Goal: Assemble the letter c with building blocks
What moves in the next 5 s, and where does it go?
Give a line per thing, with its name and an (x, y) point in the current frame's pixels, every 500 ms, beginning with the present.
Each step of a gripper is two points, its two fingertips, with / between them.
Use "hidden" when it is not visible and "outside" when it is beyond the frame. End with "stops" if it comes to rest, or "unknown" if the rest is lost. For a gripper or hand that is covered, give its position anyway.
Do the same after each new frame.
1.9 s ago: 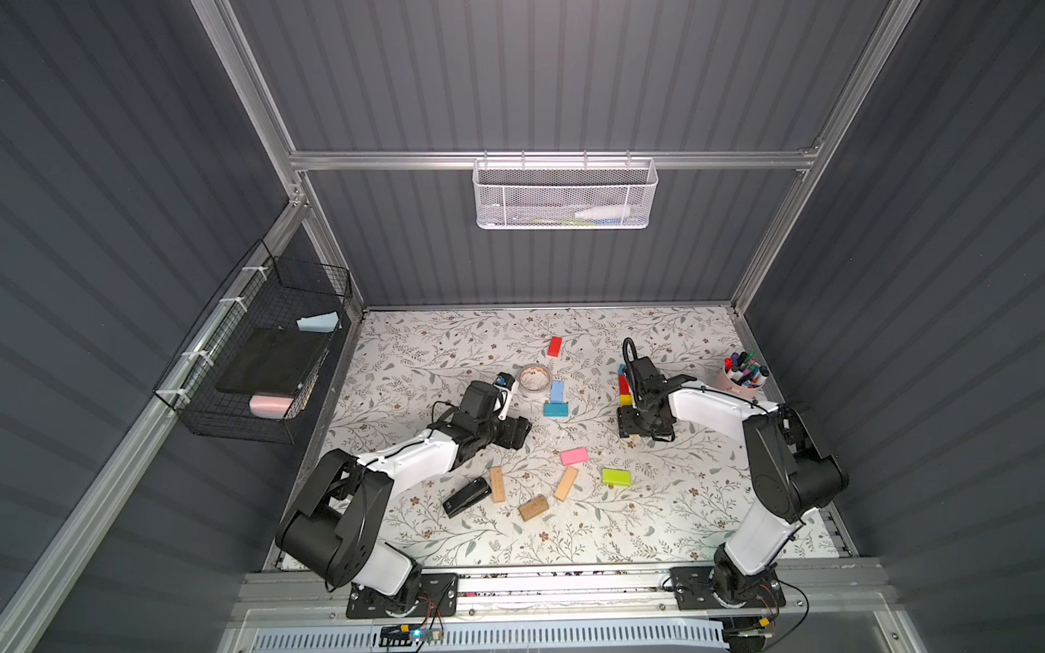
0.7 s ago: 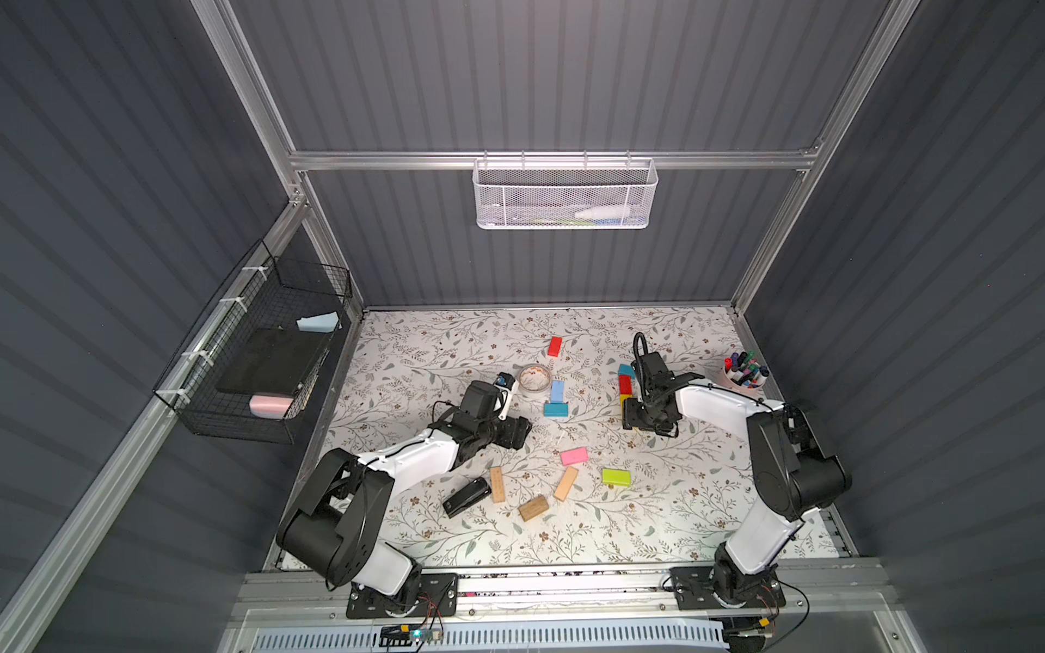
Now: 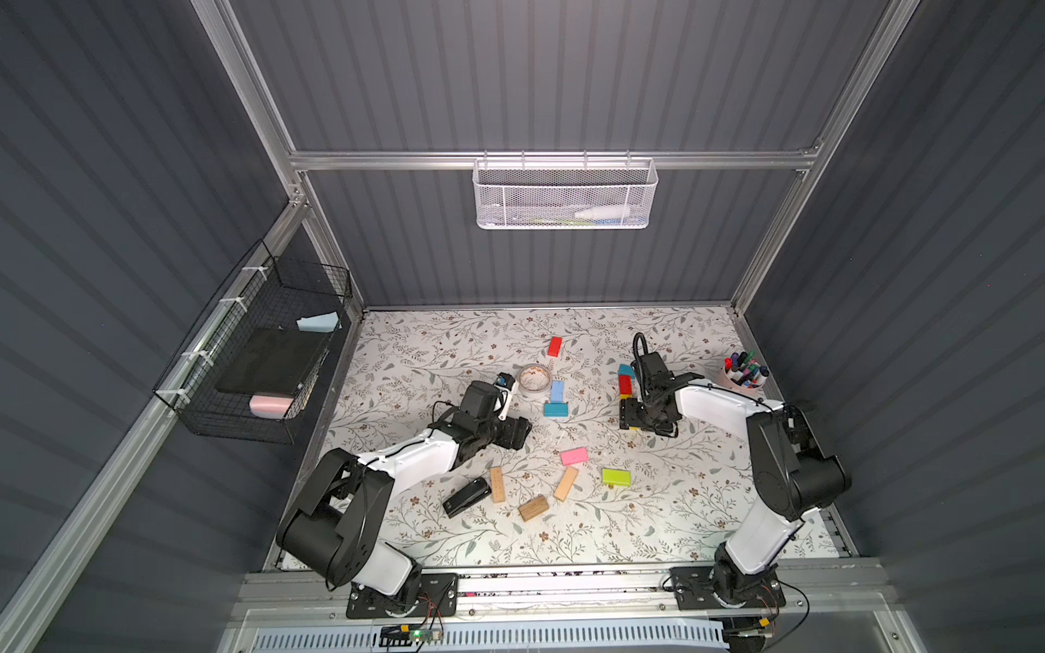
pink block: (573, 455) (573, 455) (573, 455) (573, 455) (573, 455) (573, 455) hidden hidden hidden (513, 458) (511, 460)
right gripper: (622, 403)/(621, 428) (613, 410)/(611, 435) (604, 416)/(601, 442) (586, 423)/(585, 449) (568, 430)/(569, 456) (558, 434)/(561, 460) (561, 434)/(564, 460) (565, 434)/(567, 460) (572, 430)/(574, 456) (578, 422)/(580, 448) (585, 420)/(586, 446)

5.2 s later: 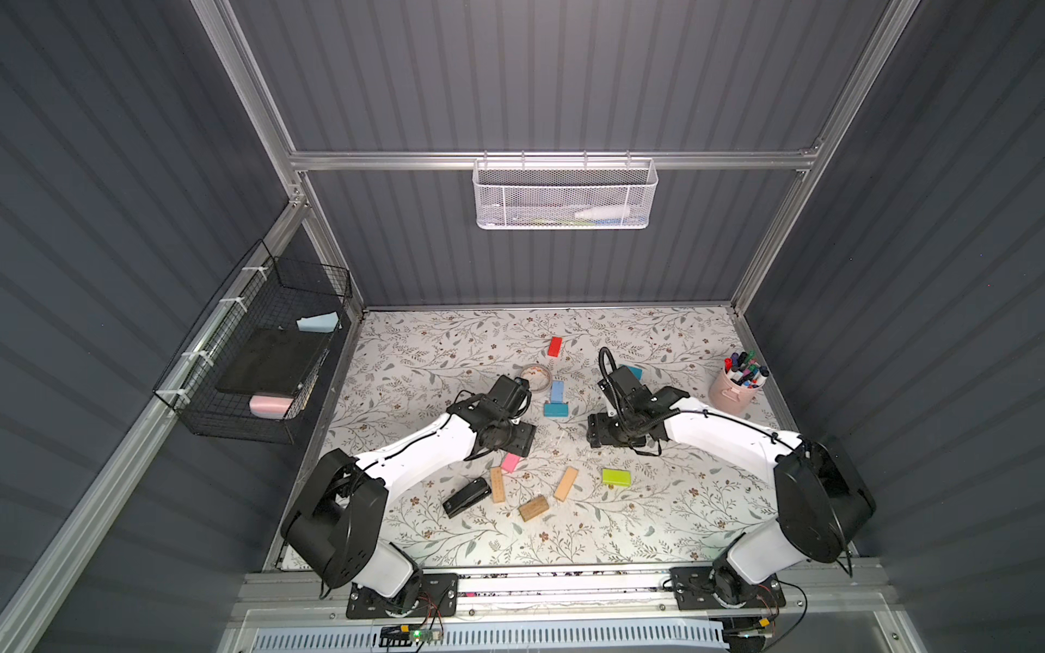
pink block: (511, 460) (511, 462) (511, 464) hidden (560, 384) (568, 385) (575, 390) (582, 395) (591, 395) (601, 392) (636, 384)
left gripper: (526, 455)/(534, 429) (516, 465)/(527, 451) (514, 464)/(527, 455) (529, 444)/(539, 426) (552, 402)/(563, 389) (558, 400)/(568, 389) (566, 405)/(575, 394) (573, 409)/(582, 399) (572, 417)/(584, 406) (560, 432)/(583, 418) (547, 446)/(569, 426)
right gripper: (589, 420)/(591, 446) (593, 418)/(594, 444) (596, 418)/(598, 441) (594, 421)/(609, 434) (603, 406)/(622, 423) (599, 398)/(619, 413) (593, 397)/(609, 410) (587, 396)/(598, 408) (590, 393)/(598, 402) (605, 386)/(612, 396) (640, 379)/(647, 389)

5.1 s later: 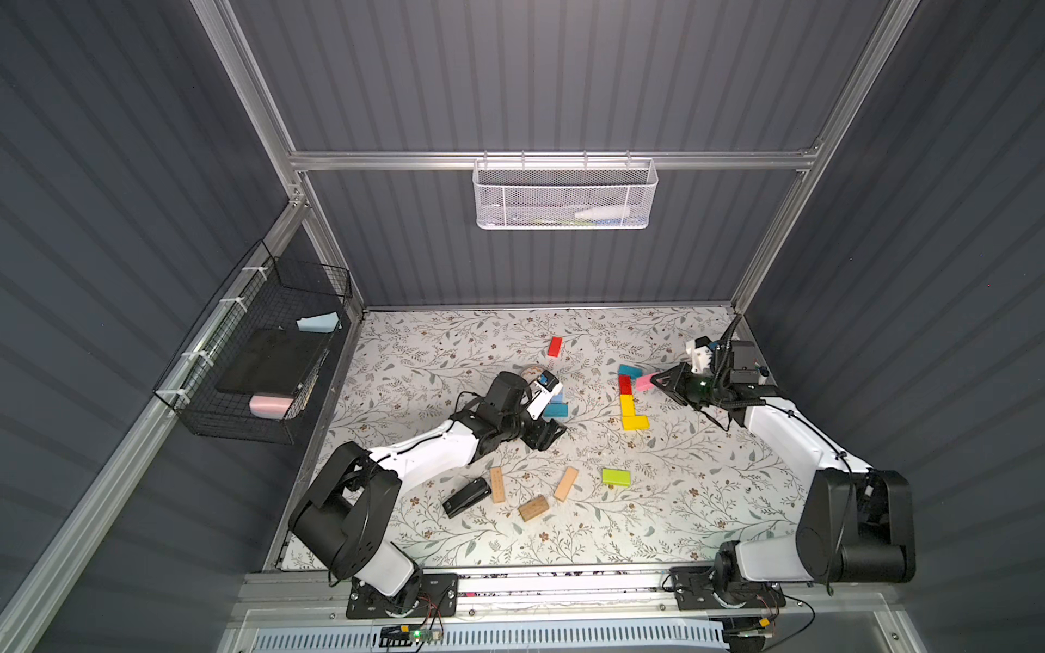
right gripper: (650, 377)/(656, 387) (655, 377)/(661, 387) (656, 371)/(663, 382) (655, 371)/(661, 380) (653, 367)/(660, 377) (651, 362)/(658, 374) (651, 361)/(658, 372) (650, 362)/(656, 374) (649, 365)/(658, 376) (649, 359)/(659, 373) (634, 342)/(632, 358)

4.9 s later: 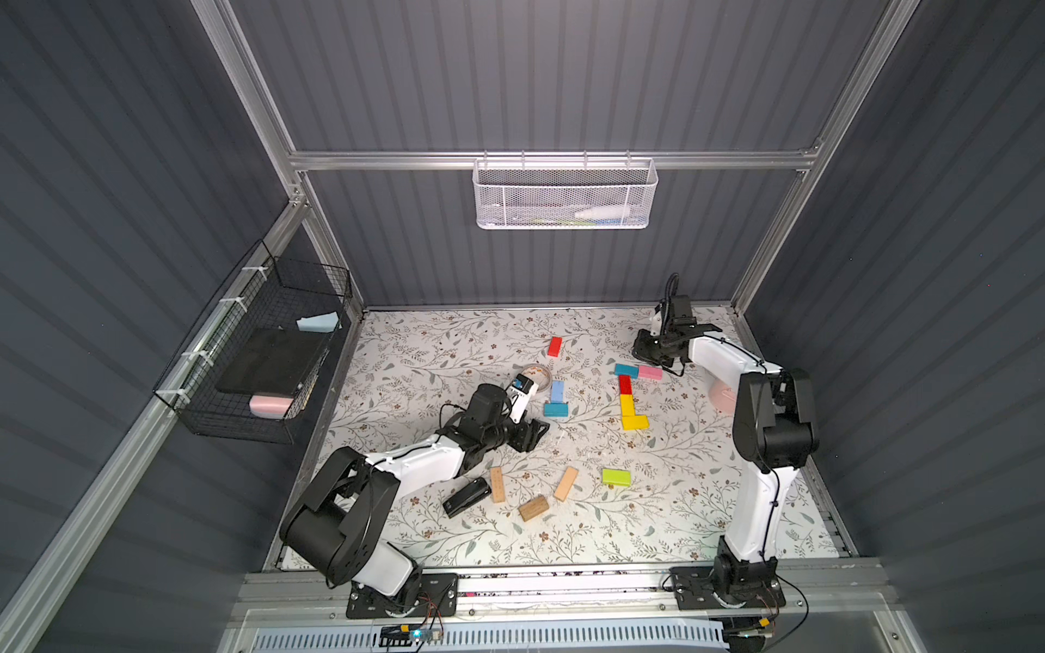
right gripper: (637, 341)/(635, 358) (622, 347)/(619, 362) (614, 351)/(611, 366) (614, 352)/(612, 367) (616, 351)/(613, 366) (616, 351)/(614, 366) (612, 343)/(606, 358) (614, 398)/(612, 415) (606, 420)/(603, 440) (598, 441)/(595, 465) (599, 452)/(595, 477)

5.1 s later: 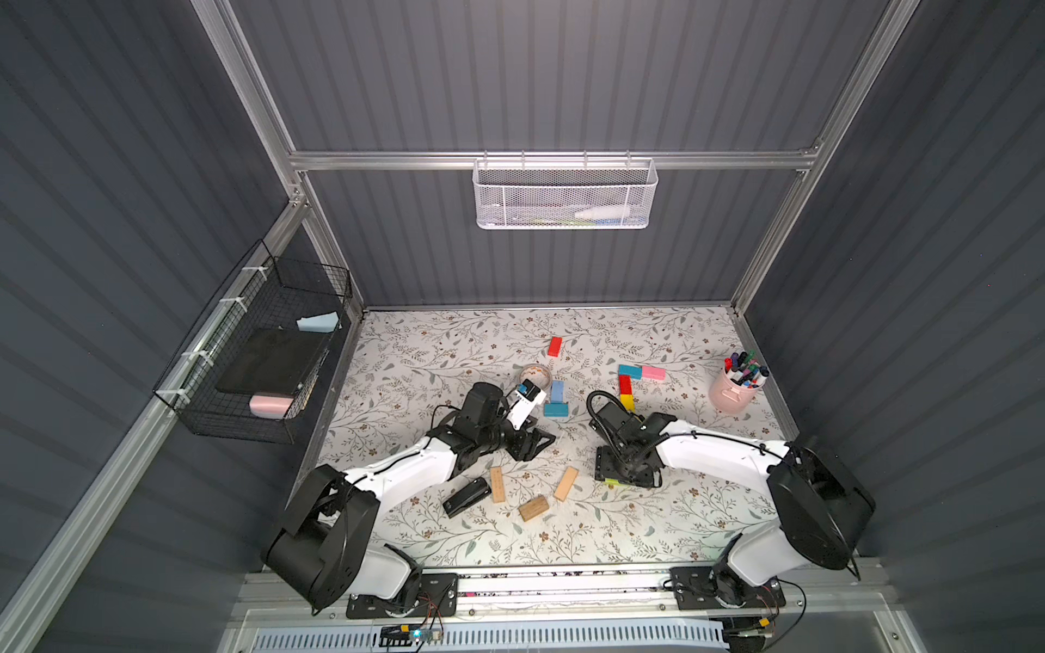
lime green block: (616, 477) (616, 477) hidden hidden hidden hidden hidden hidden hidden hidden (661, 418)
right gripper: (599, 454)/(596, 478) (603, 455)/(599, 480) (624, 441)/(620, 465) (652, 418)/(648, 443) (658, 403)/(658, 429) (658, 396)/(658, 422) (654, 395)/(653, 421) (657, 394)/(655, 420) (666, 391)/(665, 417) (675, 389)/(675, 415) (681, 387)/(681, 413)

